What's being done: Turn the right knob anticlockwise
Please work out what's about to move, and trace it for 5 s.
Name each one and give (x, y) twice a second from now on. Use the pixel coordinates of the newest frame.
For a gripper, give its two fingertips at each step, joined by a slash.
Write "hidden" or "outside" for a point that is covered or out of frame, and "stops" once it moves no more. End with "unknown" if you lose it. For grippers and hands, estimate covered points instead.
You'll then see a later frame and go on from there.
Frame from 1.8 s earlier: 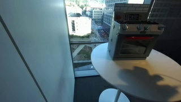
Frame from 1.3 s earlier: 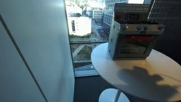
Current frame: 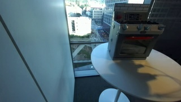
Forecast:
gripper: outside outside/(171, 23) (179, 25)/(167, 23) (178, 26)/(167, 24) (175, 25)/(165, 20) (174, 25)/(165, 17) (173, 26)/(165, 18) (172, 26)/(166, 16) (171, 27)/(166, 16) stops

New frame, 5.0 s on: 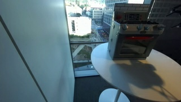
gripper: (170, 27)/(166, 16) (169, 27)/(166, 17) (168, 28)/(165, 18) (168, 28)/(164, 18) (167, 28)/(163, 18) (164, 26)/(163, 22) (164, 25)/(162, 21) (166, 27)/(162, 17) (165, 29)/(162, 18) (165, 29)/(161, 19) (163, 29)/(160, 19)

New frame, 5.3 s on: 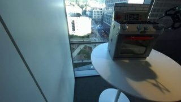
gripper: (163, 29)/(159, 19) (162, 28)/(159, 19) (161, 29)/(159, 22) (160, 28)/(158, 25) (160, 28)/(158, 25) (160, 28)/(158, 26) (161, 28)/(158, 26) (161, 28)/(158, 27) (163, 27)/(159, 26) (173, 26)/(162, 22) (179, 28)/(167, 23)

